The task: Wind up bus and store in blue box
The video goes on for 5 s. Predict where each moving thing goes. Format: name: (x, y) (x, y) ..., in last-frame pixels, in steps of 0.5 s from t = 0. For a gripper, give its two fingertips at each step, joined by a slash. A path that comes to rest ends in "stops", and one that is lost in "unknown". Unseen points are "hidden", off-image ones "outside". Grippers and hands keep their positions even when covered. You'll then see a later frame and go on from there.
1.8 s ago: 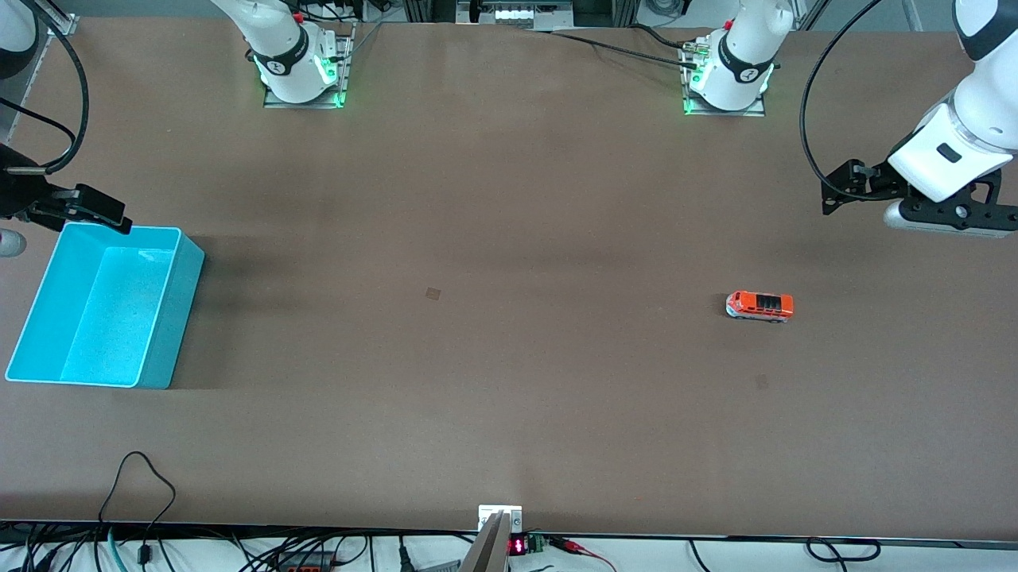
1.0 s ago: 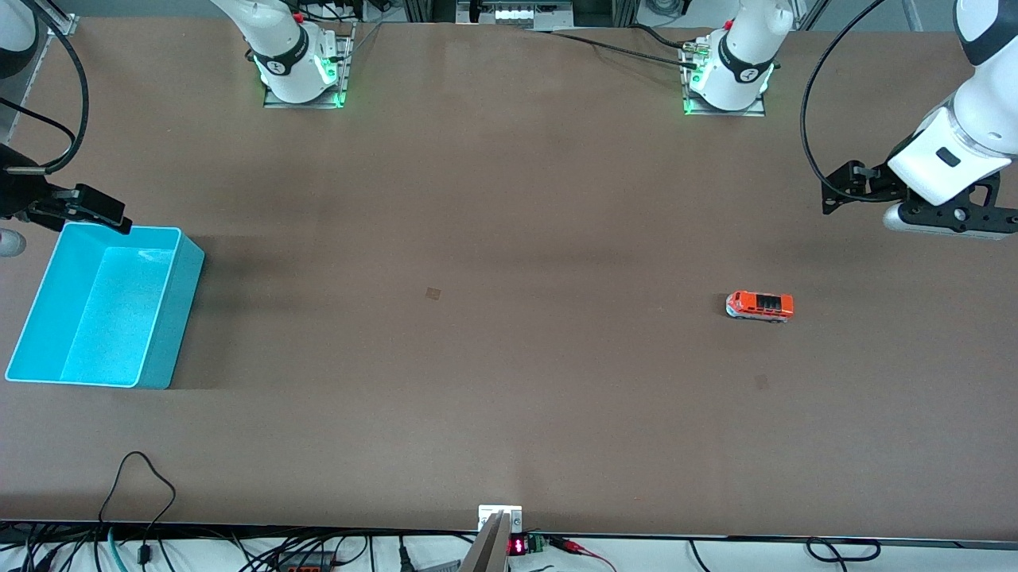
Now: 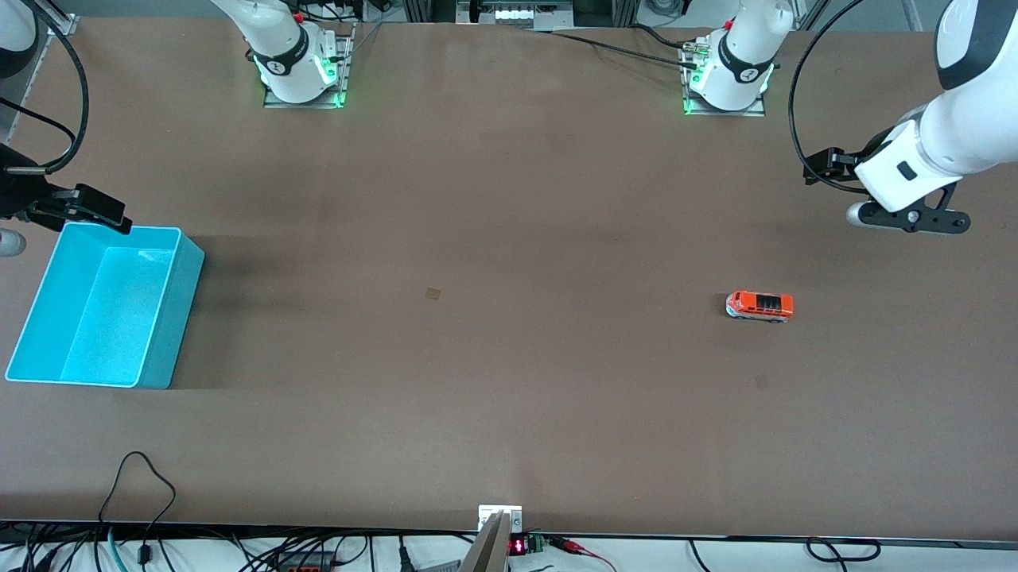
orange toy bus: (759, 307) (759, 307) (759, 307) (759, 307) (760, 308) (761, 308) (780, 307) (825, 306) (860, 305) (855, 305) (815, 306)
robot's left gripper: (810, 178)/(869, 185) (809, 202)/(855, 234) (809, 263)/(838, 306) (770, 280)/(783, 321) (761, 293)/(767, 325) (761, 298)/(765, 320) (776, 297)/(781, 319) (827, 295)/(832, 316) (868, 294)/(874, 316) (856, 285)/(863, 319) (859, 275)/(865, 315)
robot's right gripper: (65, 226)/(125, 228) (65, 226)/(125, 228) (68, 228)/(128, 230) (81, 235)/(139, 238) (92, 241)/(148, 244) (93, 242)/(150, 244) (95, 242)/(151, 244) (99, 243)/(155, 245) stops

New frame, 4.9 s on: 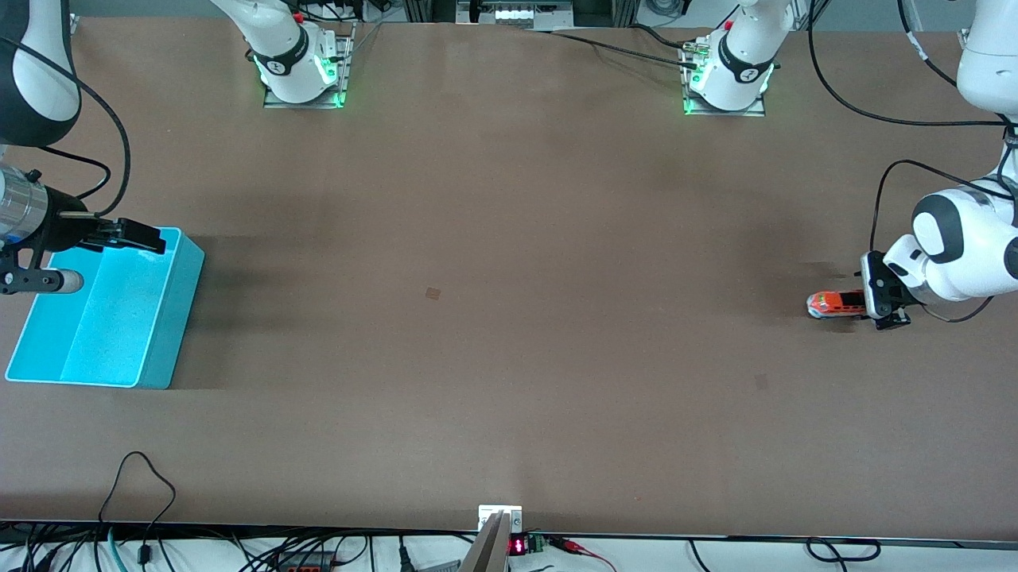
orange toy bus: (840, 305) (734, 308) (580, 315) (366, 327) (241, 337) (215, 340) stops
robot's left gripper: (859, 277)/(865, 316) (861, 267)/(868, 309) (871, 266)/(880, 311) (870, 265)/(879, 311) (872, 264)/(880, 311) (867, 251)/(881, 298) (835, 220)/(870, 261) (810, 206)/(865, 232) (823, 218)/(884, 232) (813, 216)/(874, 225) (812, 216)/(873, 224)
robot's right gripper: (105, 246)/(160, 247) (105, 246)/(160, 247) (105, 246)/(160, 247) (107, 247)/(162, 248) (107, 247)/(161, 248) (107, 249)/(162, 246) (135, 282)/(183, 260) (146, 338)/(187, 302) (187, 344)/(214, 305) (180, 352)/(205, 313) (193, 360)/(214, 320)

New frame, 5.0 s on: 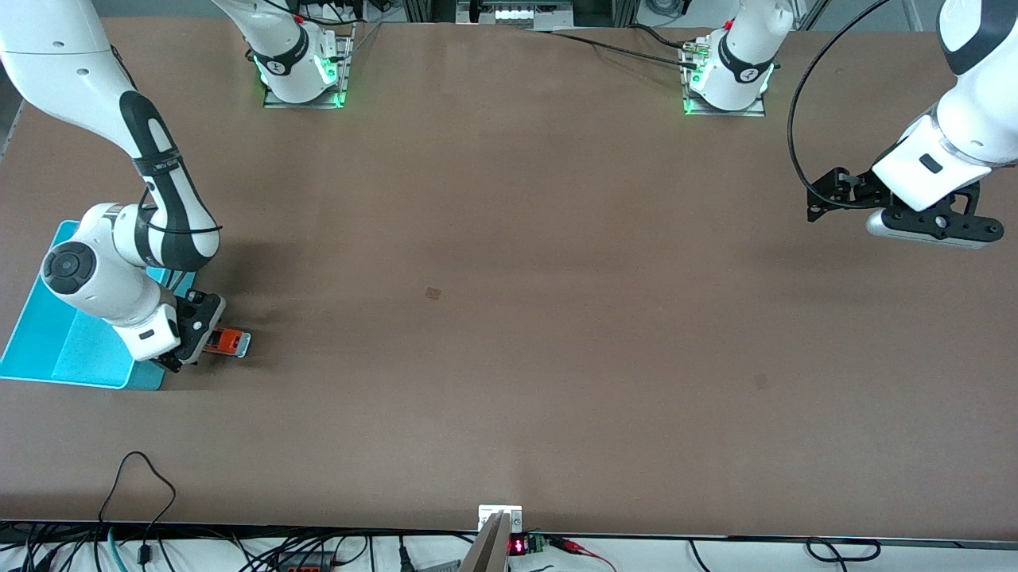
orange toy bus: (215, 340) (215, 340) (215, 341) (215, 343) (187, 330) (150, 312) (113, 294) stops
robot's right gripper: (194, 360)/(215, 321) (208, 361)/(226, 324) (214, 355)/(224, 333) (215, 354)/(237, 337) (120, 319)/(149, 314) (100, 305)/(128, 304) (103, 297)/(129, 297) (103, 299)/(129, 300) (81, 301)/(126, 303) (18, 298)/(75, 295) (1, 268)/(68, 259)

